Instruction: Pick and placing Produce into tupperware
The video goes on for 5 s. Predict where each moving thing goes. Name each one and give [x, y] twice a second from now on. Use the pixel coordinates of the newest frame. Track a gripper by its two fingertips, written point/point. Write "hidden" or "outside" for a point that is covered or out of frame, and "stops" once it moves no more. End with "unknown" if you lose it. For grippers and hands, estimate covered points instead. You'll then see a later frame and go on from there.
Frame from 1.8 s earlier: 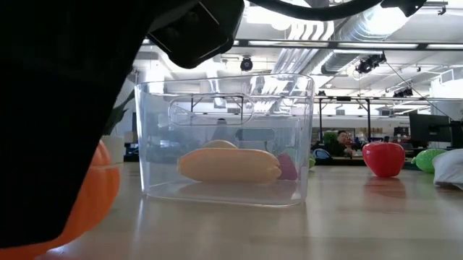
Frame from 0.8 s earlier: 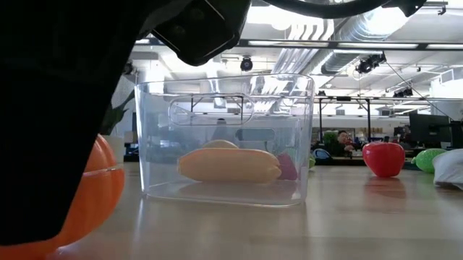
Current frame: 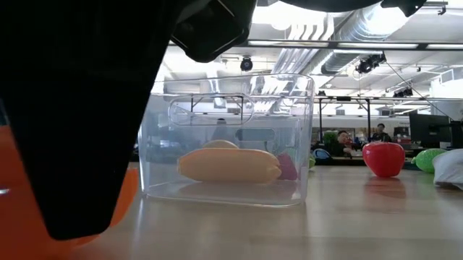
orange toy pumpkin: [41, 192] [46, 194] [47, 193] [47, 192] [61, 196] [250, 208] [241, 208] [232, 207] [224, 207] [303, 212] [382, 217]
robot's left gripper: [47, 190]/[76, 192] [62, 192]/[96, 184] [51, 193]/[77, 185] [19, 194]/[12, 194] [39, 189]/[21, 165] [91, 48]/outside [113, 52]/outside [143, 110]/outside [177, 137]/outside [182, 164]/outside [245, 189]/outside

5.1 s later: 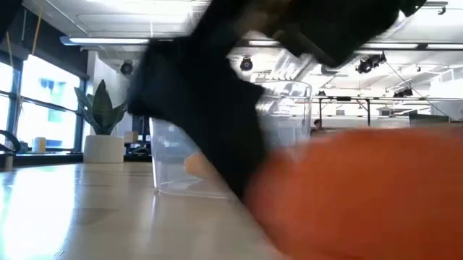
orange toy pumpkin: [398, 218] [422, 217] [445, 216] [459, 215] [457, 212] [455, 211] hidden [459, 215] hidden hidden hidden
clear plastic container: [229, 142] [230, 142] [231, 143] [240, 144] [251, 143] [255, 143] stops
oblong yellow toy vegetable: [235, 165] [235, 165] [236, 165] [242, 165] [249, 165] stops
robot's left gripper: [327, 222]/outside [391, 256]/outside [399, 248]/outside [423, 219]/outside [443, 215]/outside outside outside outside outside outside outside

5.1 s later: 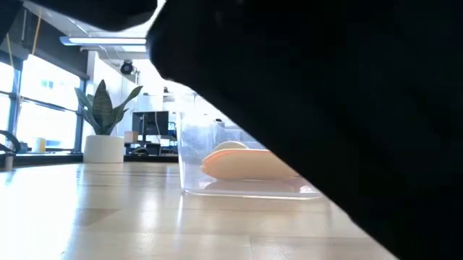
orange toy pumpkin: hidden [456, 196] [421, 108] [336, 74] [271, 183] [267, 185] [263, 187] [262, 187] [262, 187] [260, 187] [247, 182]
robot's left gripper: outside outside outside outside [245, 36]/[236, 19] outside outside outside [323, 68]/[179, 69] [322, 98]/[173, 100] [344, 147]/[197, 165]

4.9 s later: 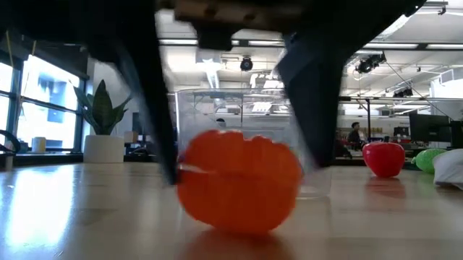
orange toy pumpkin: [239, 182] [275, 181] [311, 186] [298, 185] [294, 184] [284, 183] [285, 183] [286, 183] [288, 184] [313, 121] [298, 50]
robot's left gripper: [342, 138]/[188, 153] [348, 162]/[226, 182] [385, 151]/[252, 166] [387, 207]/[245, 233] [376, 209]/[250, 232] [372, 211]/[255, 233] [367, 214]/[259, 234] [364, 216]/[257, 233] [363, 218]/[258, 235] [399, 156]/[306, 162] [342, 34]/[281, 27]

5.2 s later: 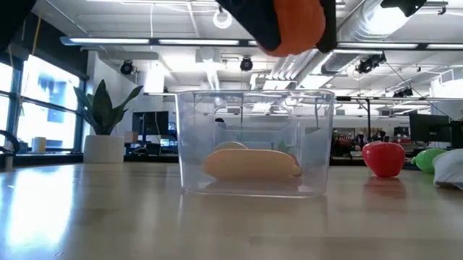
orange toy pumpkin: [288, 22] [285, 52] [270, 100] [260, 128] [263, 136] [267, 145] [260, 154] [253, 158] [249, 157] stops
clear plastic container: [255, 143] [255, 143] [255, 143] [255, 143] [255, 142] [255, 142] [254, 142] [251, 143] [246, 143] stops
pale round toy produce: [231, 157] [231, 157] [231, 157] [231, 157] [229, 157] [228, 157] [225, 157] [217, 157] stops
purple leafy toy produce: [287, 163] [287, 163] [287, 163] [287, 163] [287, 163] [287, 163] [286, 163] [283, 163] [278, 162] stops
robot's left gripper: [329, 29]/[282, 25] [313, 56]/[291, 56] [278, 112]/[261, 109] [275, 140]/[258, 140] [284, 139]/[268, 138] [282, 152]/[266, 151] [283, 152]/[268, 151] [280, 150]/[264, 146] [285, 117]/[270, 107] [313, 47]/[306, 13] outside

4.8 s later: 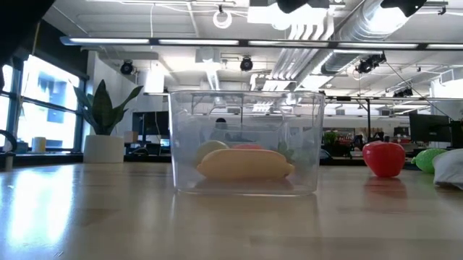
robot's left gripper: outside outside outside outside outside outside outside outside [282, 48]/[281, 44] [288, 69]/[287, 64] [291, 37]/[287, 28]

